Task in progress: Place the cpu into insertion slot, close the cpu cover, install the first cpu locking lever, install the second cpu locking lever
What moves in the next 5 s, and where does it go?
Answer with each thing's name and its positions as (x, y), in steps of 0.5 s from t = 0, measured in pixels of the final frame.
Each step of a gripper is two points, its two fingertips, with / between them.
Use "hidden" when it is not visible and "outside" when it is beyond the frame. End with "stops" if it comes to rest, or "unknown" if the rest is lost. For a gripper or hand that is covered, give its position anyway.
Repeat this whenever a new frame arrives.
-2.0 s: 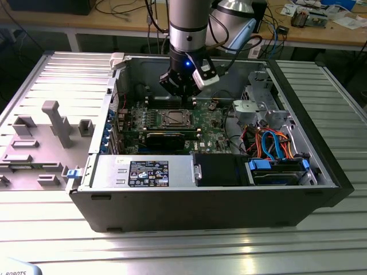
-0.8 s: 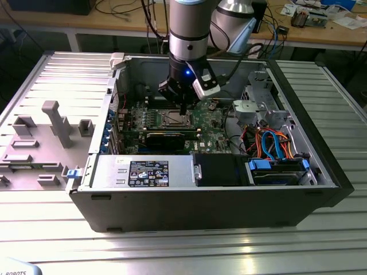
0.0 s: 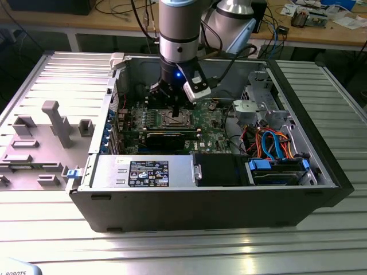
gripper: (176, 115)/(176, 115) (174, 118)/(174, 118) (169, 119)/(169, 119) (168, 120)/(168, 120) (168, 120)/(168, 120) (168, 120)/(168, 120) (168, 122)/(167, 122) (166, 124)/(165, 124) (164, 126)/(163, 126) stops

